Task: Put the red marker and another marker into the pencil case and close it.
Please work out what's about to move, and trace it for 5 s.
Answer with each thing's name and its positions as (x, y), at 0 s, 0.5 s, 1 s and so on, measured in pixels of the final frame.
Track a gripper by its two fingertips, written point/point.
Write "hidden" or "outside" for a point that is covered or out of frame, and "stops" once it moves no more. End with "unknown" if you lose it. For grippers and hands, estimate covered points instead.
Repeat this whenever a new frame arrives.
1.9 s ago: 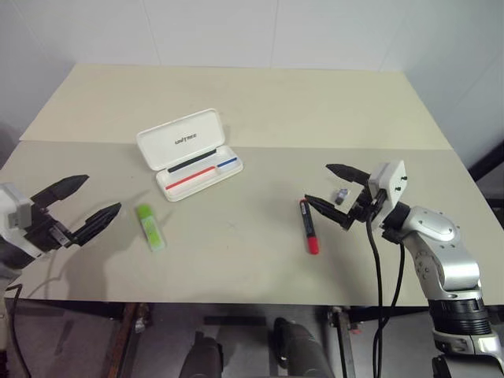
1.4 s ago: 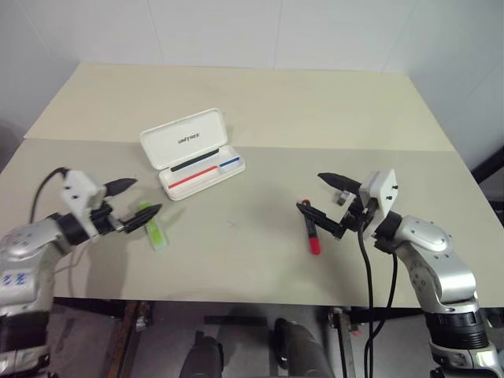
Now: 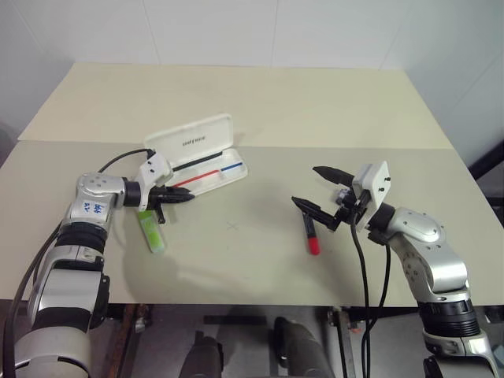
white pencil case: (196, 158) (211, 155) (236, 179) (243, 199) (240, 202) (240, 202) (242, 202) (241, 202) (239, 202) stops
red and black marker: (310, 227) (311, 227) (310, 226) (310, 226) (310, 226) (310, 226) (310, 226) (309, 226) (308, 226) (309, 223) (306, 206)
left gripper: (191, 191)/(195, 197) (199, 191)/(203, 198) (216, 215)/(218, 221) (221, 233)/(222, 240) (222, 228)/(220, 251) (227, 203)/(229, 245) (202, 204)/(211, 249) (171, 213)/(179, 259) (157, 216)/(164, 262) (156, 215)/(165, 262) (153, 209)/(164, 257)
right gripper: (313, 169)/(291, 198) (318, 172)/(297, 203) (327, 189)/(309, 223) (333, 200)/(317, 237) (335, 202)/(319, 239) (338, 204)/(321, 239) (332, 205)/(310, 233) (325, 211)/(301, 232) (321, 218)/(299, 235) (317, 218)/(301, 229) (312, 204)/(303, 212)

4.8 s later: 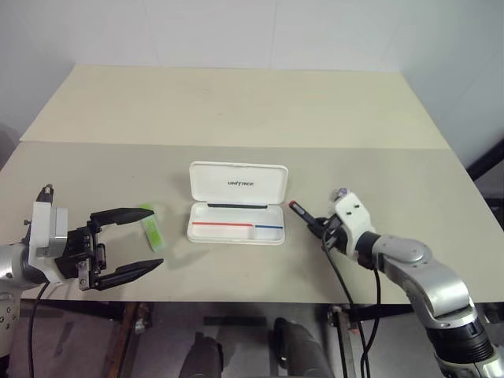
red and black marker: (310, 220) (300, 184) (265, 197) (232, 208) (223, 212) (226, 220) (228, 219) (230, 218) (233, 215) stops
green highlighter: (151, 228) (149, 231) (147, 231) (146, 231) (143, 233) (143, 233) (144, 232) (147, 229) (152, 228) stops
left gripper: (154, 212)/(164, 260) (152, 206)/(165, 253) (136, 206)/(150, 253) (118, 206)/(133, 252) (112, 205)/(127, 251) (117, 204)/(132, 251) (128, 204)/(150, 250) (131, 205)/(166, 237) (107, 213)/(149, 220) (121, 219)/(157, 215) (135, 224)/(168, 215)
right gripper: (317, 219)/(307, 225) (304, 183)/(297, 191) (268, 194)/(263, 205) (234, 202)/(231, 213) (222, 203)/(221, 217) (222, 195)/(225, 229) (237, 193)/(238, 236) (274, 180)/(268, 224) (304, 199)/(298, 237) (317, 200)/(308, 237) (317, 200)/(307, 236)

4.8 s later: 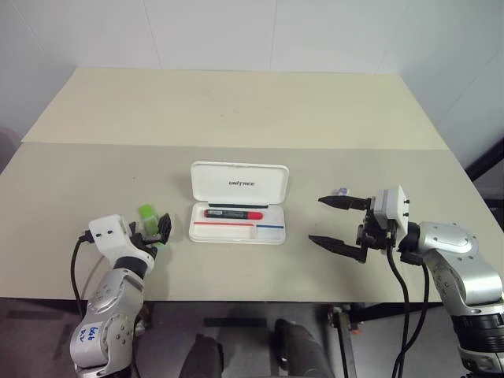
green highlighter: (152, 228) (152, 228) (154, 227) (140, 199) (139, 180) (185, 213) (212, 225) (220, 227) (219, 232) stops
left gripper: (135, 222)/(168, 213) (135, 226)/(169, 217) (143, 225)/(160, 221) (133, 198)/(149, 201) (133, 176)/(148, 188) (189, 206)/(192, 221) (218, 216)/(218, 233) (225, 218)/(224, 234) (225, 219)/(223, 239) (228, 213)/(224, 246) (232, 198)/(235, 243)
right gripper: (318, 200)/(309, 236) (316, 199)/(306, 235) (312, 199)/(302, 235) (311, 199)/(300, 235) (311, 198)/(298, 234) (309, 204)/(297, 240) (310, 208)/(296, 243) (311, 211)/(296, 246) (311, 211)/(296, 246) (310, 207)/(295, 241) (322, 190)/(301, 221)

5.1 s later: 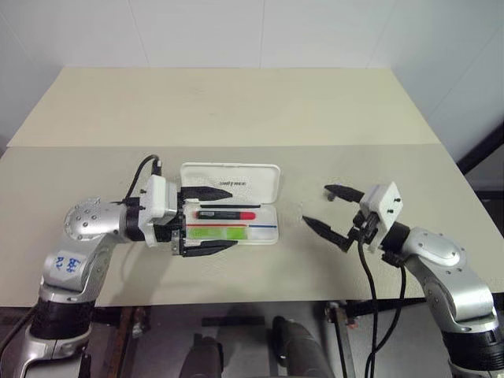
small purple eraser: (334, 193) (335, 193) (332, 193) (328, 192) (324, 192) (324, 195) (324, 185) (298, 191) (259, 220) (253, 226) (255, 233)
left gripper: (233, 195)/(238, 242) (189, 192)/(202, 239) (181, 196)/(187, 247) (175, 202)/(175, 254) (174, 206)/(174, 258) (172, 202)/(173, 255) (176, 202)/(177, 254) (175, 209)/(175, 262) (146, 232)/(148, 283) (136, 233)/(143, 283) (135, 232)/(143, 282)
right gripper: (324, 187)/(302, 217) (332, 183)/(304, 198) (337, 184)/(307, 194) (340, 187)/(311, 194) (335, 189)/(310, 191) (332, 193)/(318, 196) (326, 180)/(317, 186) (294, 187)/(289, 196) (256, 213)/(251, 225) (247, 220)/(243, 232) (247, 215)/(243, 240)

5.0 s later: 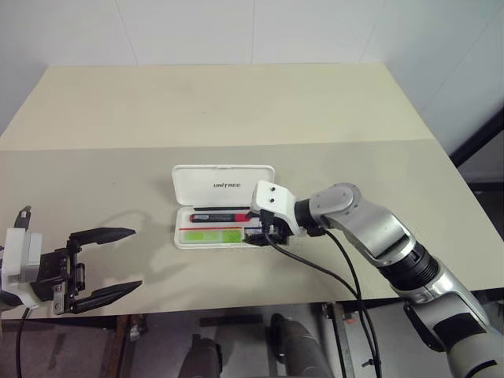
white pencil case: (224, 206) (225, 206) (226, 206) (226, 205) (229, 205) (232, 205) (230, 204) (231, 204) (230, 211) (230, 221) (230, 223)
small purple eraser: (255, 233) (256, 234) (258, 234) (260, 235) (263, 234) (266, 234) (265, 234) (265, 233) hidden hidden hidden
left gripper: (135, 232)/(143, 282) (138, 228)/(145, 278) (140, 224)/(147, 274) (141, 215)/(149, 261) (134, 181)/(144, 210) (128, 146)/(139, 158) (156, 150)/(161, 154) (186, 158)/(191, 161) (198, 176)/(203, 185) (208, 198)/(211, 215) (207, 202)/(213, 225)
right gripper: (247, 215)/(243, 240) (253, 212)/(246, 238) (259, 208)/(249, 236) (266, 197)/(257, 231) (287, 190)/(274, 225) (307, 183)/(291, 219) (320, 195)/(305, 233) (335, 208)/(320, 249) (341, 218)/(328, 258) (344, 217)/(330, 258) (340, 215)/(325, 255)

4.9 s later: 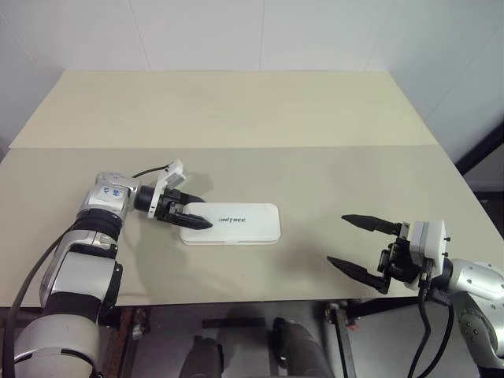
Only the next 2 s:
left gripper: (206, 202)/(213, 225) (210, 202)/(215, 226) (201, 153)/(217, 178) (186, 155)/(203, 189) (176, 150)/(198, 187)
right gripper: (341, 217)/(327, 257) (335, 208)/(319, 247) (330, 201)/(316, 239) (328, 201)/(316, 238) (328, 198)/(314, 234)

